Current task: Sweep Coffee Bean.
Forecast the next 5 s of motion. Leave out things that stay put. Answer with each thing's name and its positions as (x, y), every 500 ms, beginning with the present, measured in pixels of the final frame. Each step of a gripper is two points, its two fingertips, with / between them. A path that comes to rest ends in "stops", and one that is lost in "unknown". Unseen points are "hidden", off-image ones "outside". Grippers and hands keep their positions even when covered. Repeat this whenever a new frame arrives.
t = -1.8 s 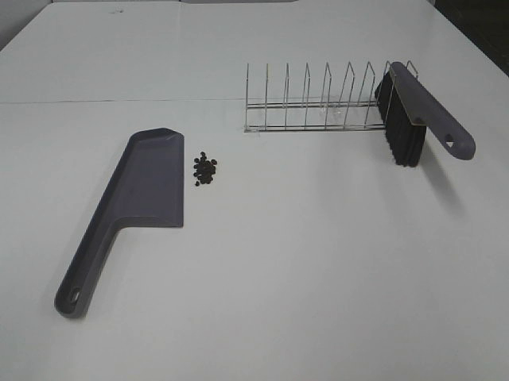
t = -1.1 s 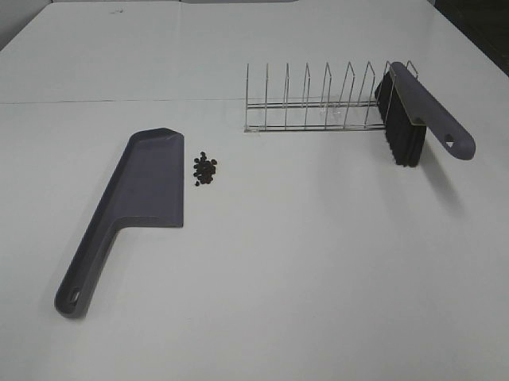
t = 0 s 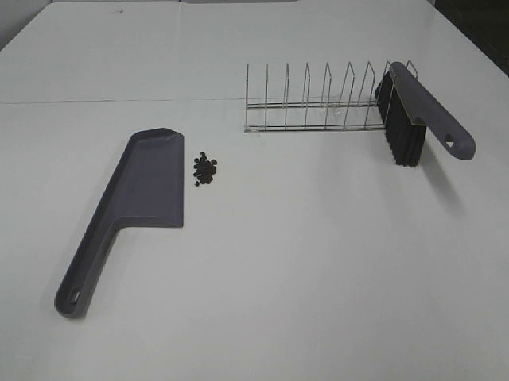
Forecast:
left gripper: outside outside outside outside outside outside outside outside outside (41, 234)/(97, 234) (58, 257)/(112, 260)

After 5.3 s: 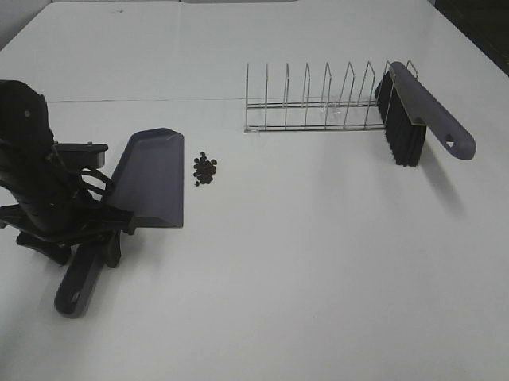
gray dustpan: (132, 202) (130, 201) (127, 186) (123, 163) (120, 143) (120, 145) (124, 163) (124, 166) (124, 166) (123, 168) (121, 173)
gray brush with black bristles: (417, 116) (417, 116) (417, 116) (417, 116) (417, 116) (417, 116) (417, 116) (417, 116) (422, 108) (445, 71) (482, 10)
left gripper: (64, 264)/(114, 267) (70, 262)/(104, 265) (69, 245)/(98, 249) (64, 221)/(94, 225) (60, 201)/(91, 205) (60, 201)/(91, 205) (60, 201)/(90, 205) (60, 201)/(90, 206) (60, 201)/(90, 206) (59, 204)/(89, 209) (57, 210)/(86, 216)
right gripper: outside outside outside outside outside (425, 57)/(476, 55) (397, 65)/(440, 62) (396, 92)/(429, 90) (402, 98)/(428, 93) (406, 92)/(432, 87) outside

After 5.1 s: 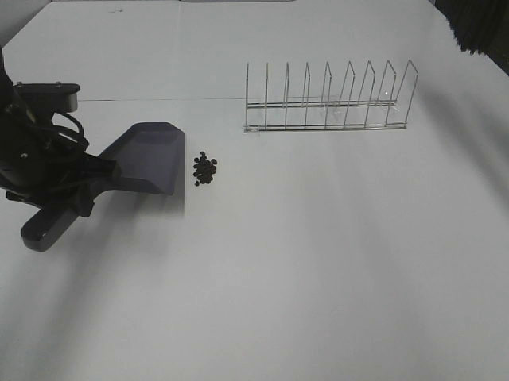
gray dustpan: (121, 174) (131, 197) (141, 199) stops
gray brush with black bristles: (487, 2) (411, 94) (353, 148) (296, 152) (236, 143) (236, 107) (338, 35) (324, 89) (310, 143) (248, 155) (206, 156)
dark coffee beans: (204, 169) (204, 169) (204, 169) (186, 177) (162, 187) (146, 194) stops
left gripper: (56, 211)/(86, 217) (73, 252)/(102, 257) (87, 258)/(115, 262) stops
right gripper: outside (363, 110)/(392, 103) (328, 143)/(354, 135) (271, 146)/(297, 138) (208, 136)/(237, 128) (208, 95)/(237, 88) (313, 16)/(342, 10) (299, 77)/(326, 70) (285, 138)/(311, 130) (219, 150)/(247, 141) (175, 150)/(205, 141)

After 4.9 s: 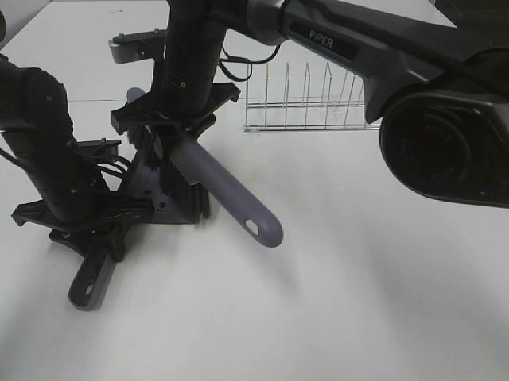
gray dustpan: (144, 198) (144, 198) (144, 198) (144, 198) (144, 198) (144, 198) (144, 197) (147, 195) (149, 192) (159, 189) (182, 184)
gray brush with black bristles: (193, 165) (290, 94) (358, 90) (410, 121) (444, 139) (429, 122) (424, 112) (422, 113) stops
dark coffee beans: (143, 197) (143, 197) (143, 197) (143, 197) (143, 197) (143, 197) (143, 197) (142, 197) (142, 198) (147, 202) (162, 212)
left gripper: (90, 257)/(118, 261) (90, 257)/(118, 261) (90, 257)/(118, 261) (90, 257)/(118, 261) (90, 257)/(118, 261) (90, 257)/(118, 261) (90, 257)/(119, 261) (93, 255)/(123, 258) (97, 253)/(126, 256) (107, 249)/(138, 251) (131, 241)/(164, 242)
right gripper: (161, 160)/(192, 151) (260, 83)/(290, 74) (330, 80)/(359, 72) (386, 114)/(415, 106) (423, 134)/(451, 127) (406, 114)/(432, 108) (401, 100)/(428, 96) (399, 74)/(438, 74) (397, 48)/(447, 52) (390, 56)/(450, 60) (373, 133)/(440, 127)

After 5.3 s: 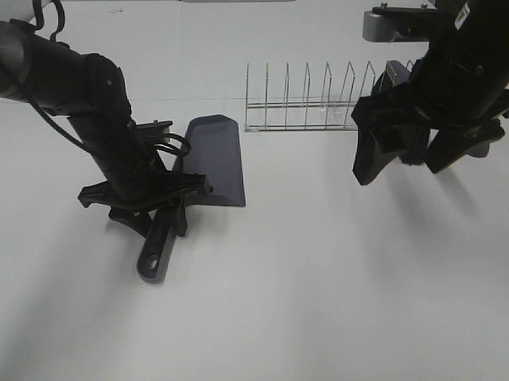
left gripper: (148, 236)/(182, 236) (79, 219)/(98, 218) (9, 202)/(14, 201) outside outside outside outside outside outside outside outside

